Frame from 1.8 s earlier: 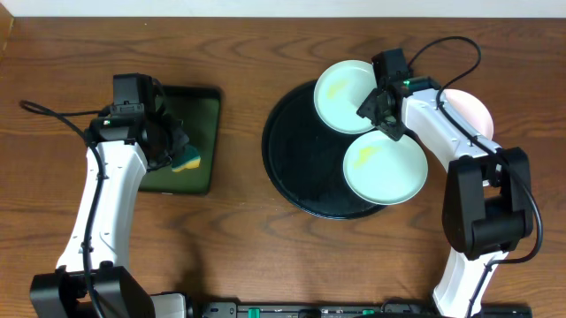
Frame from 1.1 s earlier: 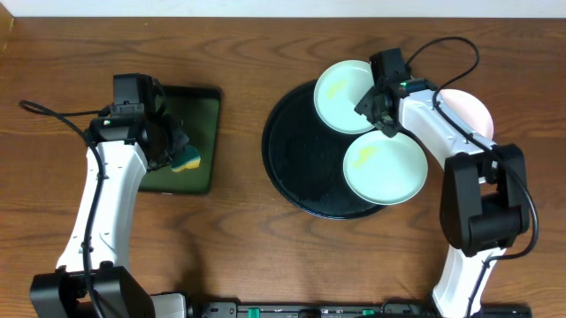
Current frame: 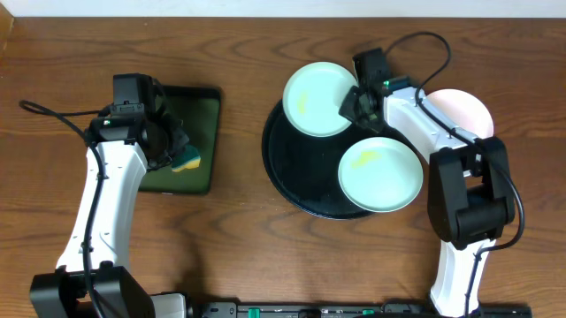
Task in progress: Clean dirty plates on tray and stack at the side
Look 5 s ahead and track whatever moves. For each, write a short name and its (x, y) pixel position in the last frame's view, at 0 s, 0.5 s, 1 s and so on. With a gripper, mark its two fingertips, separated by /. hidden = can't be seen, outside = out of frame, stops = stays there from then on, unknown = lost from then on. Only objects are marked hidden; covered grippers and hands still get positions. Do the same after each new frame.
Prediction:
pale green plate: (321, 99) (310, 134) (312, 136) stops
green and yellow sponge: (183, 156) (185, 150) (188, 132) (186, 133) (184, 134) (184, 138) (185, 141) (179, 126) (197, 127) (247, 121) (250, 129)
left gripper: (173, 159)/(187, 143) (174, 154)/(187, 137) (180, 138)/(192, 122) (179, 138)/(191, 124) (178, 139)/(191, 127) (178, 143)/(192, 131) (178, 146)/(192, 134) (170, 133)/(184, 118) (185, 134)/(195, 117) (243, 131)/(247, 110) (248, 137)/(249, 117)
right gripper: (341, 111)/(352, 118) (341, 123)/(348, 128) (342, 125)/(349, 129) (341, 129)/(348, 134) (341, 133)/(348, 139) (341, 133)/(348, 139) (341, 133)/(348, 139) (341, 133)/(348, 139) (341, 133)/(348, 139) (337, 129)/(348, 134) (335, 117)/(350, 119)

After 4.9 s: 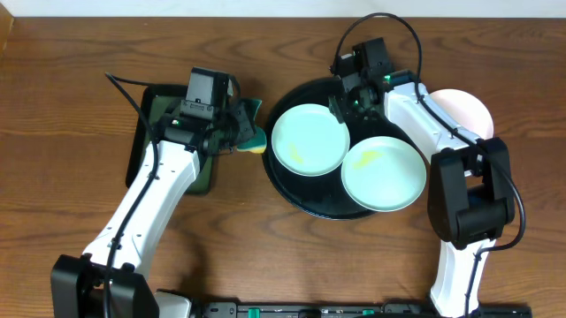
pale green plate: (384, 174) (384, 174) (380, 177) (376, 180) (374, 181) stops
green and yellow sponge: (250, 129) (250, 129) (258, 123) (265, 116) (276, 118) (291, 133) (303, 136) (304, 134) (301, 131) (312, 137) (300, 146)
left gripper: (248, 137)/(249, 117) (248, 137)/(249, 117) (255, 131)/(257, 112) (262, 126)/(265, 106) (271, 127)/(277, 109) (285, 139)/(294, 125) (298, 141)/(308, 128) (298, 139)/(309, 127) (295, 137)/(305, 124) (306, 142)/(317, 129) (294, 151)/(306, 140)
right gripper: (335, 117)/(351, 118) (333, 119)/(345, 124) (333, 120)/(343, 125) (333, 121)/(342, 126) stops

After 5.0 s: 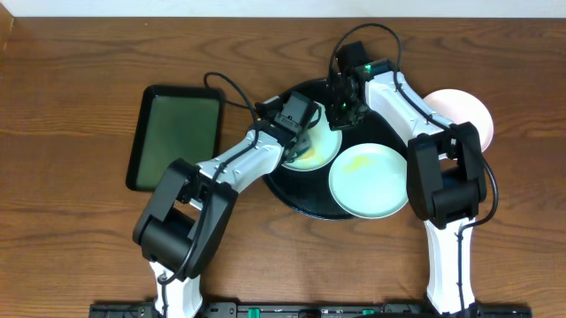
pale green plate: (304, 135) (302, 134) (313, 115) (315, 97) (315, 96) (319, 100) (406, 96) (446, 113) (454, 123) stops
green and yellow sponge: (300, 146) hidden hidden (183, 143) (179, 145) stops
left gripper: (294, 151)/(306, 140) (271, 134)/(281, 122) (215, 141)/(227, 126) (173, 148)/(186, 131) (169, 150)/(182, 132) stops
right gripper: (330, 123)/(338, 127) (329, 123)/(337, 127) (328, 113)/(339, 119) (315, 103)/(327, 102) (310, 96)/(323, 90) (325, 97)/(336, 99) (438, 92)/(443, 99) (480, 106)/(484, 112) (450, 113)/(471, 129) (414, 134)/(436, 143) (381, 155)/(402, 159)

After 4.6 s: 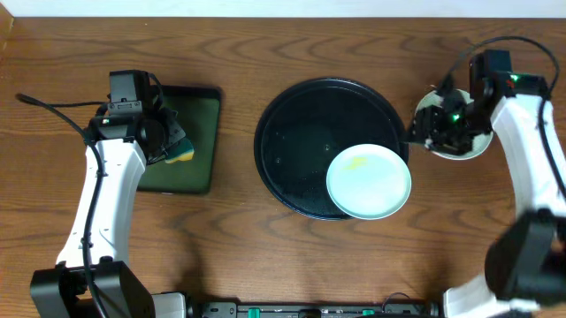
pale green plate: (369, 182) (369, 182) (369, 182) (369, 182) (360, 188) (341, 136) (328, 147) (321, 154) stops
green and yellow sponge: (179, 148) (179, 148) (179, 148) (179, 148) (179, 148) (179, 148) (179, 148) (179, 148) (194, 147) (242, 141) (286, 146)
left gripper: (169, 152)/(183, 136) (169, 152)/(183, 136) (169, 152)/(183, 136) (169, 152)/(183, 136) (169, 152)/(183, 136) (169, 152)/(183, 136) (169, 152)/(183, 136) (169, 152)/(183, 136) (184, 151)/(196, 134) (236, 148)/(242, 129) (281, 153)/(287, 136)
right gripper: (407, 138)/(429, 146) (374, 159)/(395, 163) (371, 186)/(396, 209) (374, 201)/(390, 217) (374, 201)/(386, 216) (362, 156)/(371, 166) (355, 156)/(364, 163) (353, 156)/(361, 162) (354, 159)/(361, 164) stops

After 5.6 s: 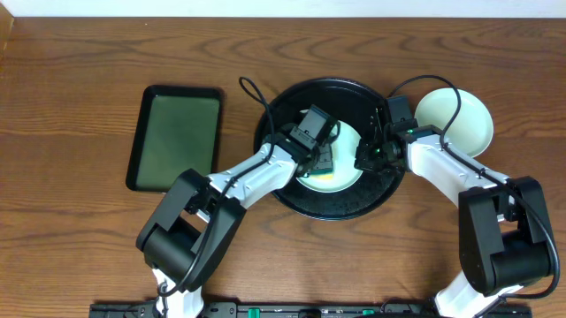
green and yellow sponge: (321, 162) (306, 150) (320, 148) hidden hidden hidden (337, 150) (323, 153) (308, 139) (321, 144) (343, 162)
left gripper: (315, 165)/(328, 155) (301, 155)/(313, 146) (314, 154)/(325, 140) (307, 151)/(318, 139) (300, 149)/(312, 138) (311, 150)/(321, 137) (331, 159)/(340, 143) (317, 158)/(329, 148) (301, 143)/(314, 134) (315, 149)/(325, 137) (331, 166)/(338, 149)

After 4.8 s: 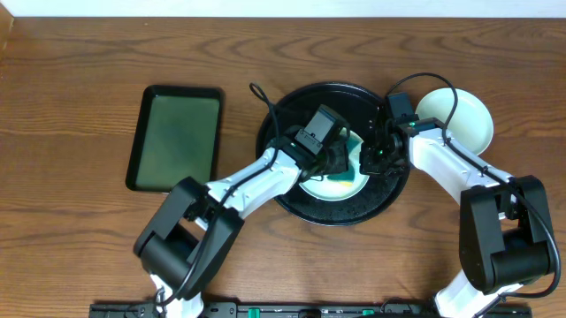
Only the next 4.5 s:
pale green plate: (331, 163) (330, 164) (332, 160) (335, 156) (334, 157) (340, 145) (342, 130) (341, 122) (339, 124) (433, 110)
green and yellow sponge: (343, 162) hidden hidden hidden (186, 141) stops
left gripper: (339, 169)/(344, 150) (318, 161)/(328, 147) (272, 142)/(285, 132) (201, 129)/(215, 118) (176, 136)/(191, 120) (170, 138)/(188, 114) stops
right gripper: (360, 166)/(367, 171) (360, 166)/(367, 171) (362, 158)/(369, 164) (363, 149)/(371, 155) (362, 150)/(369, 155) (359, 143)/(369, 145) (347, 129)/(360, 125) (335, 117)/(349, 106) (348, 129)/(359, 133) (468, 112)/(472, 120)

